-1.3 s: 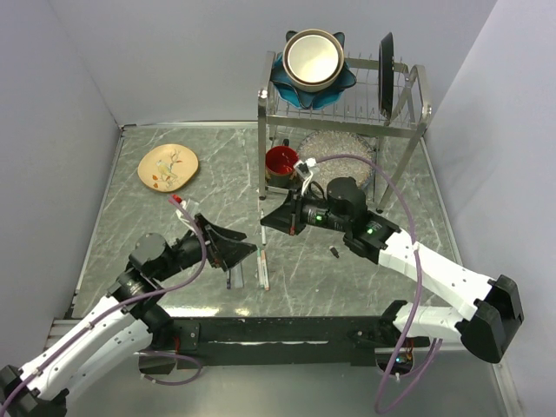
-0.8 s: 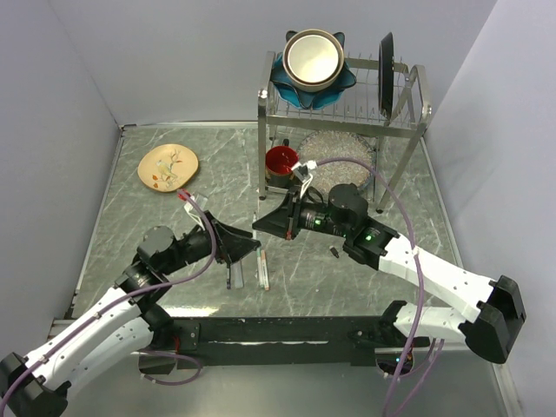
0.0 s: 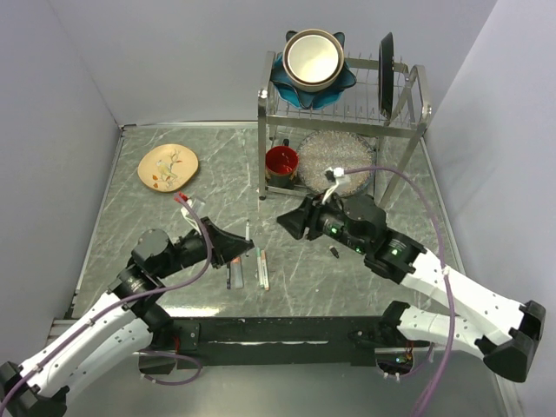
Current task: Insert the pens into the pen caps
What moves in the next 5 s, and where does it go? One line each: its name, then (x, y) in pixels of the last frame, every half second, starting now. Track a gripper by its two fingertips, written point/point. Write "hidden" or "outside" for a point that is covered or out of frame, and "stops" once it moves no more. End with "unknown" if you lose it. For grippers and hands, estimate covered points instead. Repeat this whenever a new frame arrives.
white pen: (248, 237) (237, 234) (233, 234) (233, 234) (241, 235) (252, 239) (259, 241) (258, 241) (258, 243) (259, 246) (259, 249)
black pen cap: (334, 252) (334, 252) (334, 252) (333, 250) (315, 233) (288, 221) (263, 221) (260, 219) (260, 222) (260, 227) (260, 233)
robot's left gripper: (252, 242)/(252, 242) (240, 239)/(240, 239) (238, 239)/(238, 239) (237, 239)/(237, 239) (241, 238)/(241, 238) (261, 248)/(261, 248) (264, 248)/(264, 248) (263, 248)/(263, 249) (262, 249)/(262, 249) (261, 248)/(261, 248) (263, 253)/(263, 253)
robot's right gripper: (277, 217)/(289, 213) (328, 231)/(340, 229) (327, 248)/(335, 246) (329, 251)/(335, 250) (326, 240)/(329, 240) (283, 211)/(284, 210) (262, 213)/(263, 213) (258, 210)/(260, 209) (257, 213)/(259, 212) (255, 218)/(256, 217) (258, 228)/(260, 227)

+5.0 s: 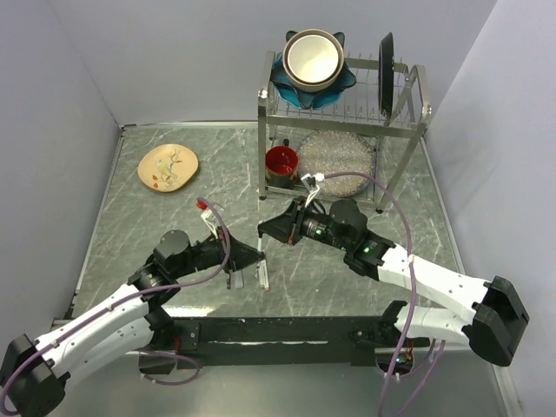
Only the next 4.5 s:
white pen: (259, 248) (261, 259) (256, 270) (252, 272) (269, 271) (289, 271) (282, 276) stops
black pen cap: (260, 232) (261, 242) (250, 254) (253, 256) (269, 256) (288, 254) (281, 261) stops
robot's left gripper: (263, 253)/(263, 253) (264, 261)/(264, 261) (259, 271)/(259, 271) (254, 273)/(254, 273) (250, 240)/(260, 254) (232, 226)/(250, 238) (218, 225)/(238, 235) (214, 227)/(234, 238) stops
robot's right gripper: (258, 227)/(260, 226) (260, 239)/(262, 238) (245, 253)/(247, 251) (251, 256)/(253, 254) (273, 246)/(275, 245) (286, 252)/(289, 252) (275, 255)/(289, 256) (307, 230)/(329, 226) (328, 237)/(350, 233) (317, 241)/(340, 238)

